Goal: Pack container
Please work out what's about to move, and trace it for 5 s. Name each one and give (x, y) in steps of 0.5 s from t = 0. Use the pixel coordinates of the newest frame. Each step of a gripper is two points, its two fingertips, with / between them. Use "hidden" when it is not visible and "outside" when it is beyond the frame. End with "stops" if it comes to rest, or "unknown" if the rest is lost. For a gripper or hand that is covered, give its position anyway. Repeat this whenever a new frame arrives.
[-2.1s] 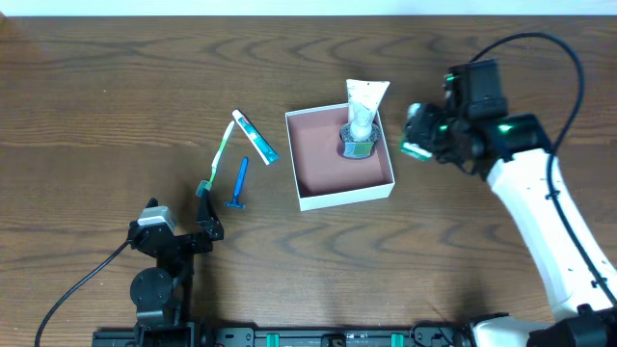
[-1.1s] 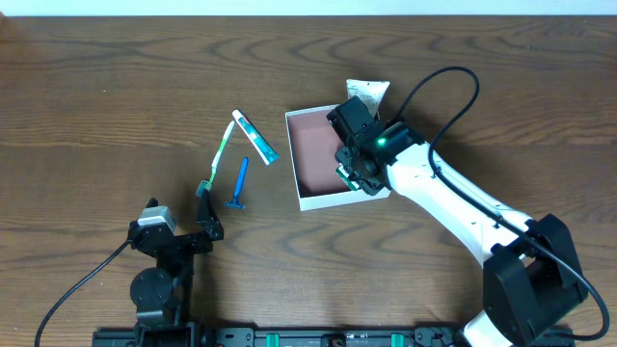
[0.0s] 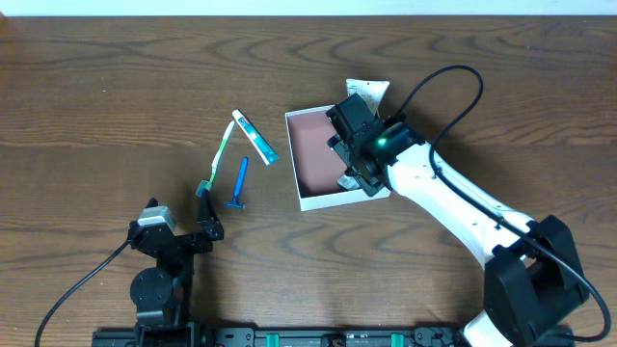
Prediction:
robot's left gripper: (160, 191)/(211, 187) (160, 191)/(211, 187) (160, 191)/(211, 187) (160, 191)/(210, 187) (166, 185)/(217, 186) (175, 125)/(227, 131) (195, 93)/(240, 98) (206, 92)/(247, 95) (199, 122)/(239, 120) (192, 133)/(224, 132) (199, 151)/(229, 151)
robot's right gripper: (344, 144)/(368, 176) (333, 135)/(365, 166) (481, 118)/(514, 166) (538, 130)/(559, 180) (526, 142)/(546, 189) stops

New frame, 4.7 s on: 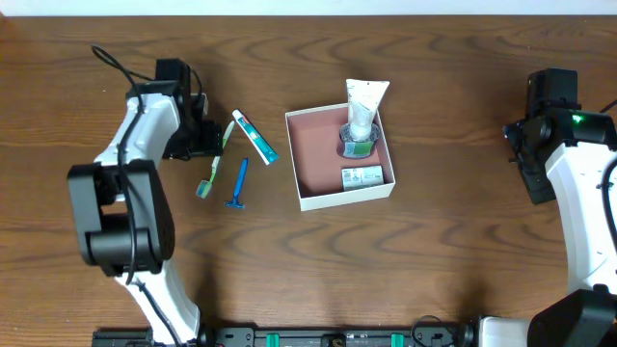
green and white toothbrush: (216, 160) (214, 161) (212, 157) (227, 130) (252, 127) (282, 142) (312, 158) (324, 164) stops
robot's left gripper: (193, 141)/(225, 141) (202, 152)/(226, 152) (215, 152)/(218, 152) (230, 137)/(232, 136) (276, 99)/(278, 99) (335, 120)/(336, 119) (328, 126)/(347, 120) (272, 102)/(292, 96) (225, 146)/(253, 145) (228, 180)/(253, 180) (237, 181)/(245, 181)

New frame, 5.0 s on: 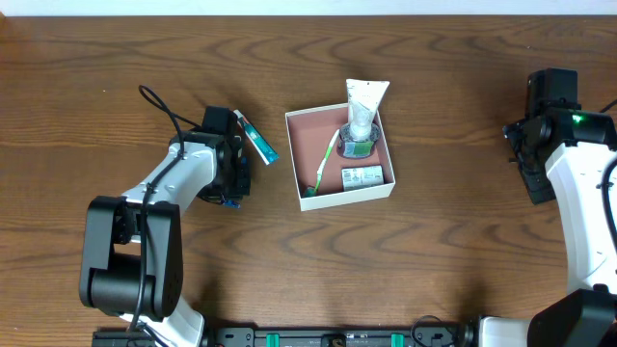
blue disposable razor: (237, 182) (235, 183) (257, 98) (299, 138) (313, 166) (311, 174) stops
robot's left gripper: (237, 181)/(245, 181) (243, 184)/(244, 184) (269, 99)/(270, 99) (327, 124)/(329, 123) (308, 121)/(326, 117) (242, 100)/(261, 94) (238, 105)/(256, 99) (253, 119)/(271, 114) (250, 124)/(265, 120) (252, 130)/(255, 129) (264, 113)/(267, 112)

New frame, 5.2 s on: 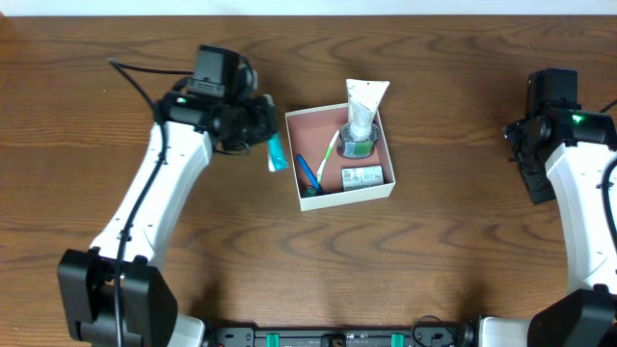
small toothpaste tube: (273, 135) (314, 158) (314, 165) (317, 166) stops
robot's left gripper: (283, 116)/(286, 115) (322, 137)/(333, 134) (312, 130)/(333, 124) (273, 106)/(314, 96) (142, 122)/(203, 118) (73, 205)/(149, 191) (92, 187)/(162, 177) (139, 182)/(199, 181) (172, 186)/(224, 189) stops

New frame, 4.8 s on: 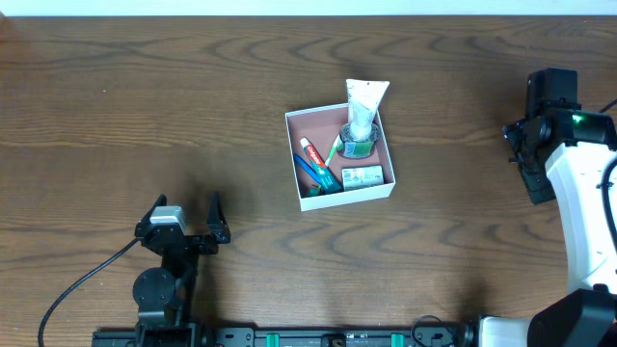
robot's right gripper: (525, 142)/(545, 189) (526, 142)/(545, 189) (567, 153)/(581, 212) (577, 153)/(586, 202) (519, 169)/(553, 187) (491, 176)/(535, 186) (464, 183)/(515, 185) (453, 193)/(504, 193) (459, 192)/(510, 194) stops

